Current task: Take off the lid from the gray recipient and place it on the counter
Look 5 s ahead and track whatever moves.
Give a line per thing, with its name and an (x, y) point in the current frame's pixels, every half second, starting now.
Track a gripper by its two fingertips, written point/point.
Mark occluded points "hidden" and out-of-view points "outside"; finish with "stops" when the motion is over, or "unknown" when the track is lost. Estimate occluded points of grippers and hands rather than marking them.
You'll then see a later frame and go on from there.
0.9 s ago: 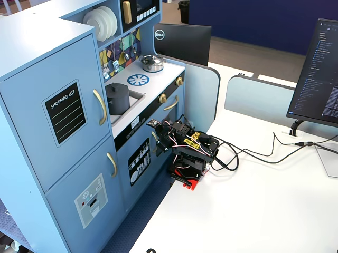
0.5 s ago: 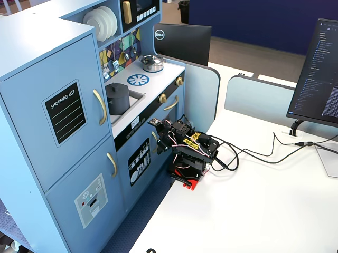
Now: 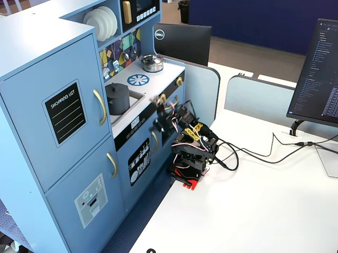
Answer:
gray pot lid: (117, 90) (117, 90) (117, 90) (117, 90) (117, 90) (117, 90) (117, 90) (122, 82) (130, 73) (141, 71) (147, 77)
black robot gripper: (149, 131)/(152, 129) (129, 94)/(139, 88) (123, 92)/(132, 86) (117, 93)/(126, 86) (114, 93)/(122, 87) (110, 93)/(117, 86) (110, 91)/(114, 87) (117, 82)/(120, 79) (126, 72)/(129, 69) (138, 69)/(141, 67) (144, 75)/(147, 73)

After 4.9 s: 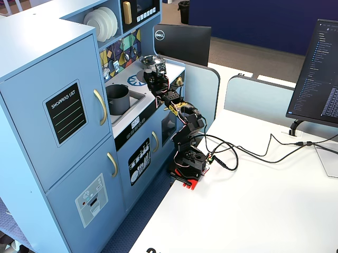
gray pot lid: (147, 76) (147, 82) (147, 85) stops
black robot gripper: (144, 74)/(147, 72) (144, 79)/(147, 77) (143, 83)/(146, 81) (143, 85)/(146, 83) (139, 85)/(149, 82) (141, 80)/(153, 77) (142, 85)/(154, 82) (146, 114)/(153, 113) (156, 150)/(157, 149) (157, 154)/(158, 153) (157, 154)/(158, 153)

